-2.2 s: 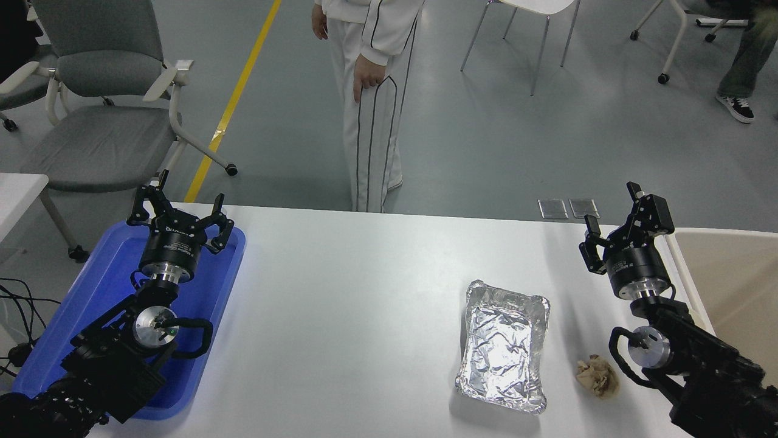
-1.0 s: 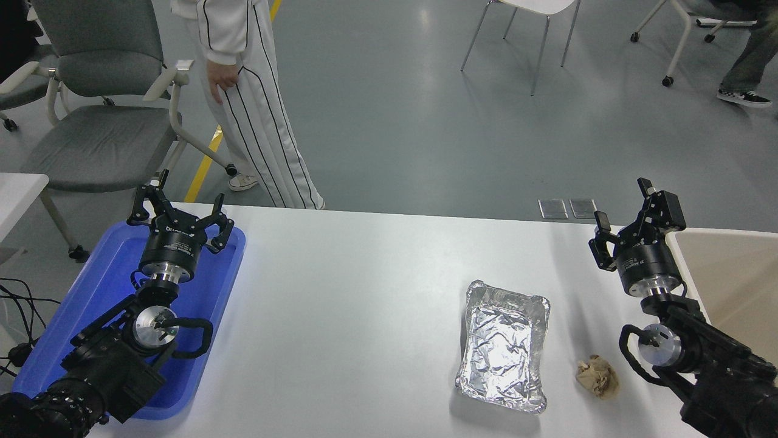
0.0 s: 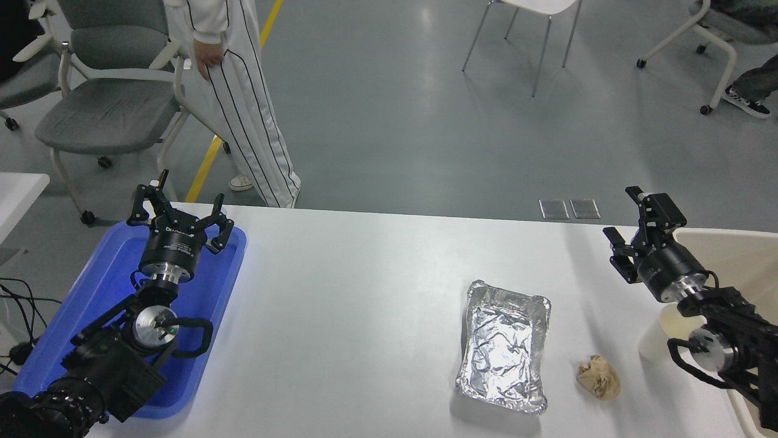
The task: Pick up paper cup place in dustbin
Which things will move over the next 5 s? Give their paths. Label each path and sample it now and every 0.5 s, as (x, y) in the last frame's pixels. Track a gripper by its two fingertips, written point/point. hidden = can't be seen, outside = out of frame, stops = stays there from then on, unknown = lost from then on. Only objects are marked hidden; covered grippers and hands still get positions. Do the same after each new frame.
robot's right gripper: (626, 190)/(606, 228) (613, 201)/(616, 239) (595, 217)/(614, 251) (614, 262)/(653, 292) (681, 304)/(748, 322) (682, 271)/(753, 285) (684, 237)/(757, 248) (693, 229)/(769, 238) (704, 279)/outside (705, 292)/(773, 304) (691, 316)/(753, 329)

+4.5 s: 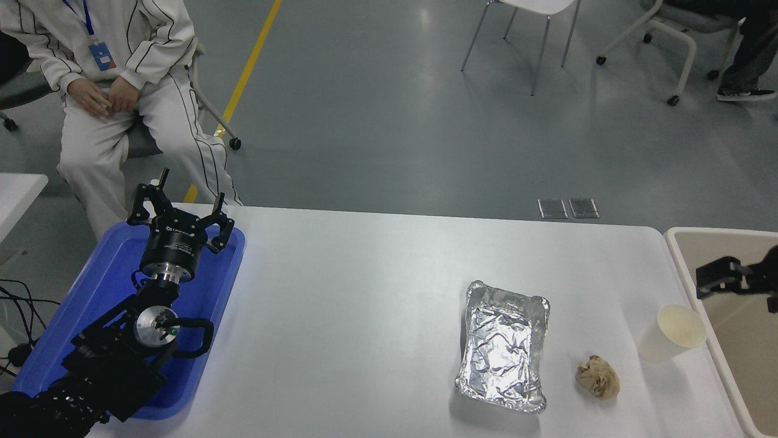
white paper cup: (671, 332) (671, 332) (671, 332) (671, 332) (663, 332) (655, 331) (648, 313) (660, 261) (683, 216) (728, 214) (760, 227)
robot's right gripper: (705, 293)/(772, 305) (692, 318)/(753, 330) (687, 325)/(736, 337) (684, 332)/(702, 338) (688, 339)/(688, 339) (684, 340)/(684, 340) (678, 319)/(678, 319) (691, 257)/(691, 257) (730, 204)/(730, 204) (756, 204)/(756, 204) outside

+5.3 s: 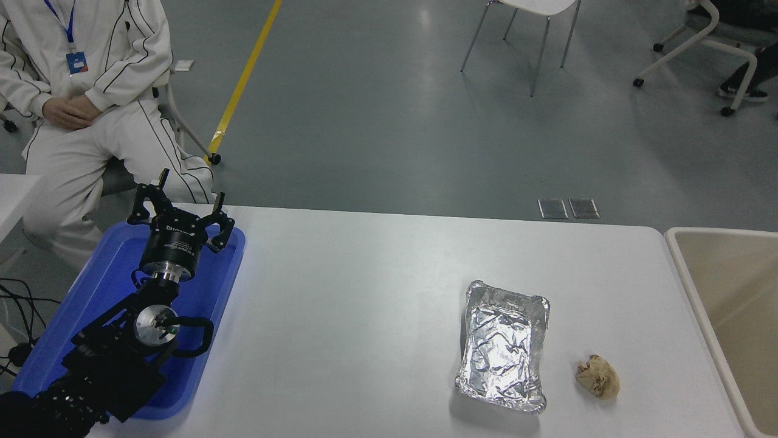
robot's right gripper: outside outside outside outside outside outside outside outside outside (724, 287)/outside (692, 253)/(763, 274)

